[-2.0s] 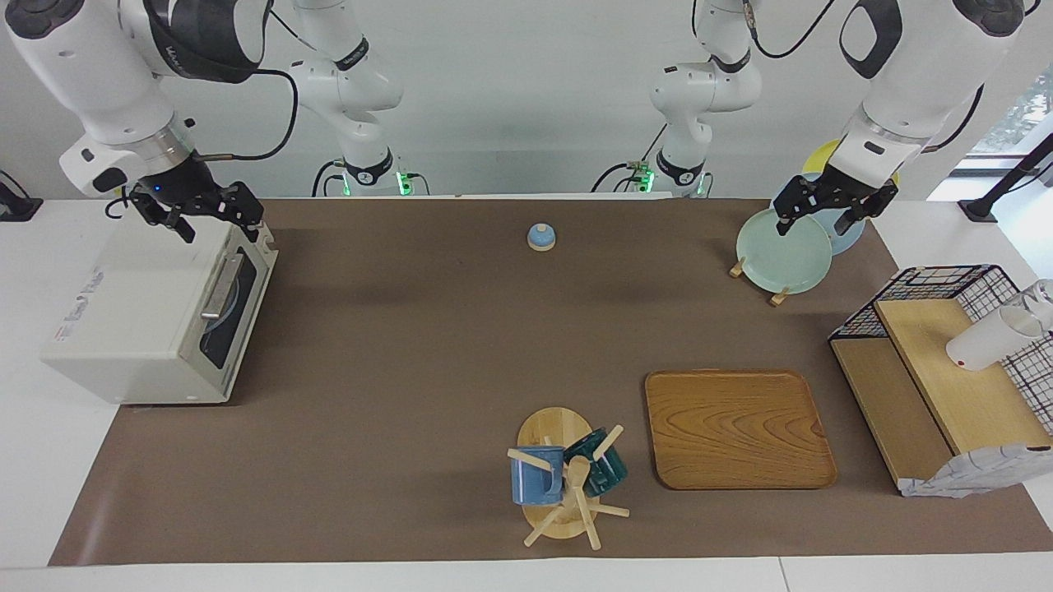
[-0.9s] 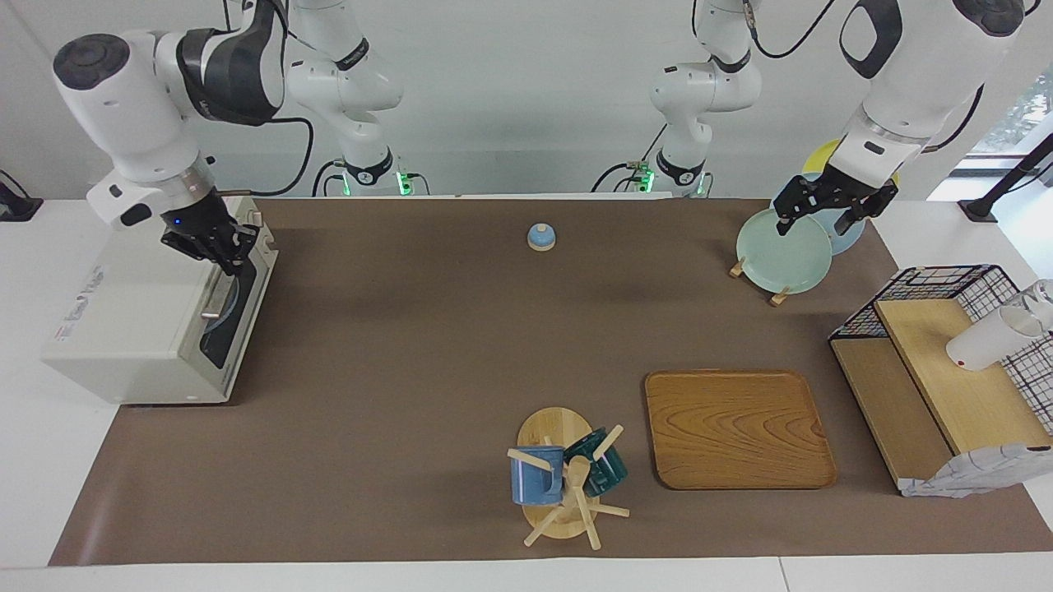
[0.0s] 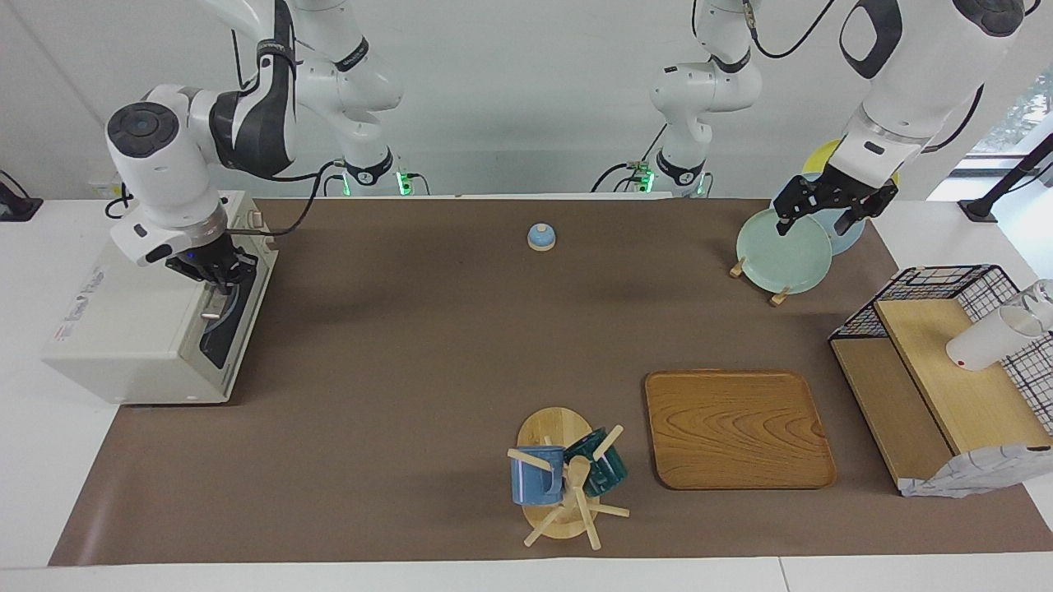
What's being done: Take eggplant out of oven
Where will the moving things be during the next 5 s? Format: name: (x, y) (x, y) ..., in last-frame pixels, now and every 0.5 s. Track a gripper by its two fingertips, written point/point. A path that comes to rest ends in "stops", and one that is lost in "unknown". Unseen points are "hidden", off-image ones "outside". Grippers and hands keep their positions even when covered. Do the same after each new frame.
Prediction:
toaster oven door: (232, 307) (243, 312) (271, 321) (288, 332) stops
light blue plate: hidden (199, 303) (214, 303) (235, 304) (240, 304) (242, 304) (254, 306) (323, 307) (454, 304) (509, 316) (528, 328)
dark purple eggplant: hidden hidden hidden (227, 303) (229, 303) (229, 304) (240, 307) (309, 307) (439, 303) (493, 314) (530, 327)
robot's right gripper: (228, 291)/(229, 291) (272, 302)/(272, 302) (320, 331)/(320, 331) (351, 351)/(351, 351) (312, 316)/(330, 318) (282, 308)/(309, 314) (293, 307)/(298, 307) (390, 291)/(391, 291) (526, 308)/(528, 309) (568, 322)/(569, 322) (528, 322)/(552, 326)

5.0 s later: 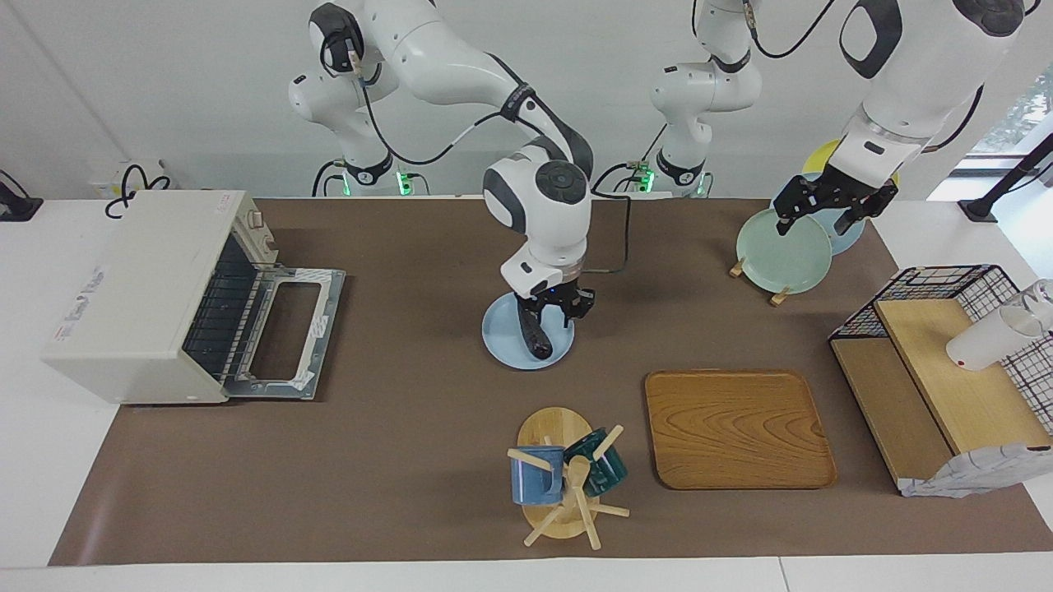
toaster oven door: (288, 332) (288, 332) (288, 332) (287, 332) (264, 319) (238, 310) stops
dark purple eggplant: (531, 327) (522, 327) (522, 327) (513, 326) (513, 327) (513, 327) (513, 327) (522, 335) (544, 337) (688, 384) (754, 425)
robot's left gripper: (785, 231)/(840, 229) (768, 227)/(824, 227) (620, 237)/(673, 236) (516, 295)/(560, 295) (504, 319)/(546, 326) (507, 317)/(547, 331) (516, 325)/(533, 331) (525, 329)/(537, 333) (592, 330)/(605, 333) (727, 372)/(739, 373) (750, 417)/(762, 417)
robot's right gripper: (522, 322)/(546, 325) (399, 325)/(400, 326) (352, 324)/(352, 324) (335, 325)/(335, 325) (301, 300)/(303, 300) (226, 275)/(234, 275) (194, 226)/(226, 225) (194, 227)/(255, 224) (204, 232)/(265, 229) (197, 231)/(258, 228) (194, 229)/(255, 229)

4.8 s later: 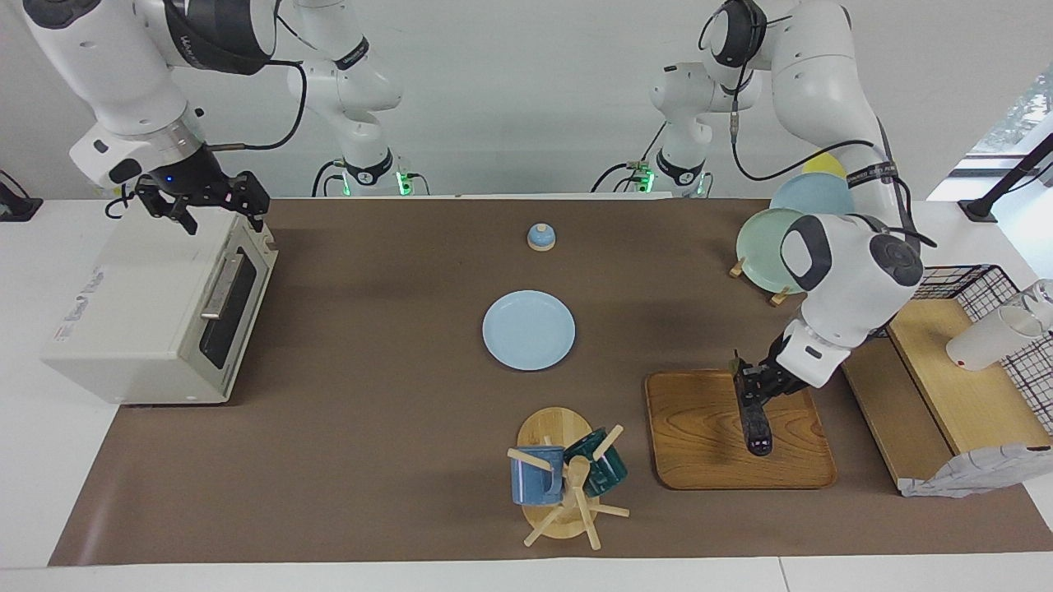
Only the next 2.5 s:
robot's left gripper: (749, 401)/(761, 401) (749, 418)/(778, 417) (778, 372)/(828, 369) (798, 253)/(852, 251) (775, 243)/(826, 241) (782, 231)/(835, 228)

